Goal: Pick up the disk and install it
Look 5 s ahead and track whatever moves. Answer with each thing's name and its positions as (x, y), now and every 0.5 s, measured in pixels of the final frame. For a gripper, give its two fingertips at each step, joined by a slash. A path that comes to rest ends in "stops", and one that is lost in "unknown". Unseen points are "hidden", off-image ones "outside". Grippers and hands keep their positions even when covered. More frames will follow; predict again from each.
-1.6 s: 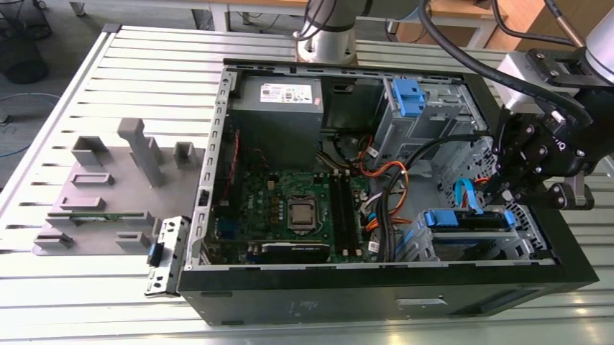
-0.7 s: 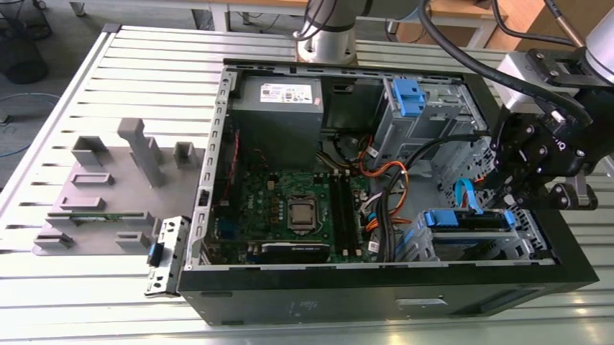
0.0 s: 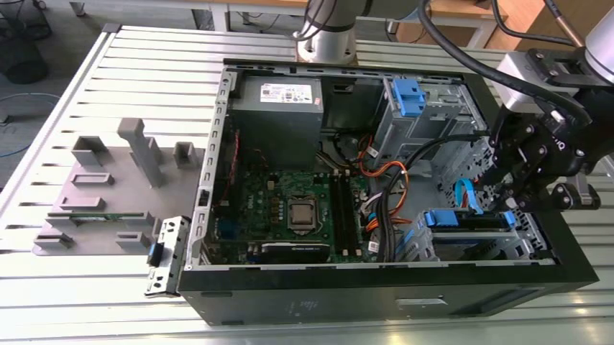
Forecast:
gripper: (487, 183)/(497, 207) (486, 181)/(496, 205) (486, 180)/(496, 203) (487, 179)/(497, 202) (489, 179)/(499, 202) (492, 180)/(502, 202) (494, 180)/(505, 202) stops

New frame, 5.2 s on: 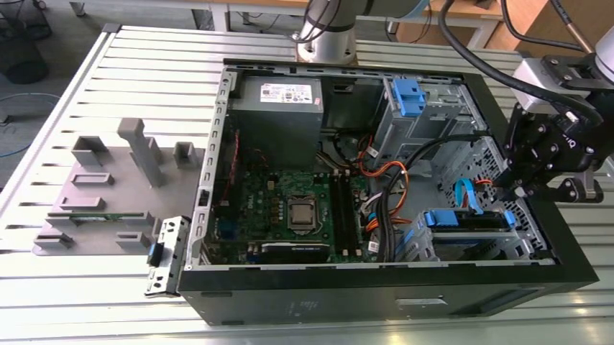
black SATA power connector with orange wires: (494, 189) (492, 189) (490, 189) (488, 190) (486, 190) (485, 193) (486, 196) (491, 202) stops
gripper: (500, 183)/(507, 199) (502, 189)/(504, 193) (502, 189)/(504, 193) (497, 189)/(499, 193) (494, 189)/(496, 194) (494, 193)/(496, 197) (496, 198)/(498, 203) (498, 202)/(500, 207) (499, 206)/(501, 211) stops

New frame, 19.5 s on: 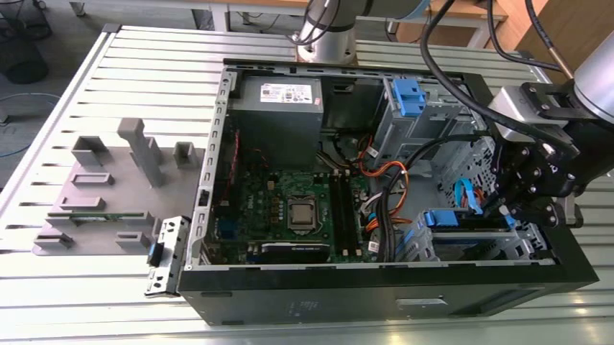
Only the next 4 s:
gripper: (489, 209)/(491, 214) (489, 209)/(491, 214) (488, 206)/(492, 216) (490, 204)/(494, 214) (496, 199)/(500, 209) stops

